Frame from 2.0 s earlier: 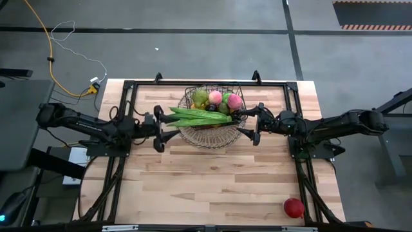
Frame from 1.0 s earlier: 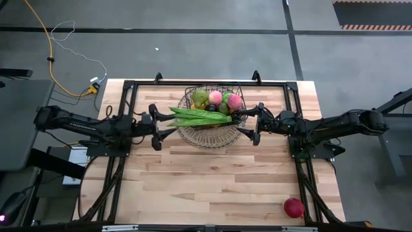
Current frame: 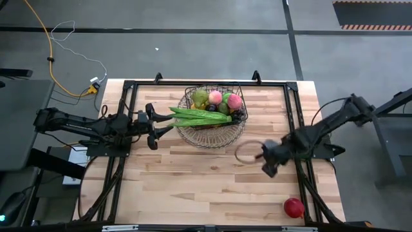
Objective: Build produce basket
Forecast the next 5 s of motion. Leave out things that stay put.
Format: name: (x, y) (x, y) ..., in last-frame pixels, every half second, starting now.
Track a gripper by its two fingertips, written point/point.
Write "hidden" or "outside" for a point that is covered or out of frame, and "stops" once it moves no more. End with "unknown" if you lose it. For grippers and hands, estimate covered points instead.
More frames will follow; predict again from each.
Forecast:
red apple: (294, 208) (294, 208) (296, 208) (297, 209) (298, 211) (299, 212) (299, 213) (281, 195) (250, 165) (225, 139) (222, 137)
robot's right gripper: (265, 169)/(274, 159) (282, 199)/(295, 189) (289, 208)/(302, 196) (290, 212)/(303, 200) (292, 215)/(304, 203) (293, 216)/(304, 204) (295, 217)/(303, 207) (287, 209)/(293, 200) (252, 173)/(257, 164) (226, 145)/(228, 133) (226, 140)/(225, 128)

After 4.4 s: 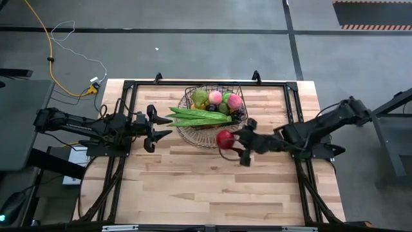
red apple: (225, 140) (223, 138) (220, 136) (218, 130) (220, 112) (221, 102) (221, 101) (219, 103) stops
robot's left gripper: (172, 121)/(172, 130) (172, 121)/(172, 130) (182, 125)/(181, 134) (182, 125)/(182, 134) (182, 125)/(182, 134) (182, 125)/(182, 133) (182, 125)/(182, 133) (182, 124)/(182, 133) (182, 125)/(181, 134) (177, 124)/(177, 133) (173, 118)/(175, 126)
robot's right gripper: (231, 147)/(233, 135) (225, 141)/(225, 129) (224, 141)/(224, 129) (224, 141)/(224, 129) (224, 124)/(227, 114) (222, 107)/(228, 99) (222, 107)/(228, 100) (221, 110)/(229, 100) (225, 122)/(229, 106) (230, 131)/(232, 114) (230, 131)/(232, 117)

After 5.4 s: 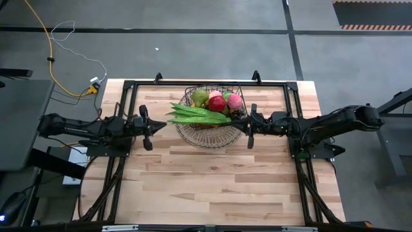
robot's left gripper: (167, 123)/(167, 124) (162, 128)/(162, 128) (163, 132)/(163, 132) (162, 129)/(162, 129) stops
robot's right gripper: (231, 124)/(231, 123) (234, 124)/(234, 123) (234, 125)/(234, 125) (237, 125)/(237, 125) (237, 126)/(237, 126) (237, 125)/(237, 125) (252, 123)/(252, 123) (263, 123)/(263, 123) (257, 132)/(257, 132) stops

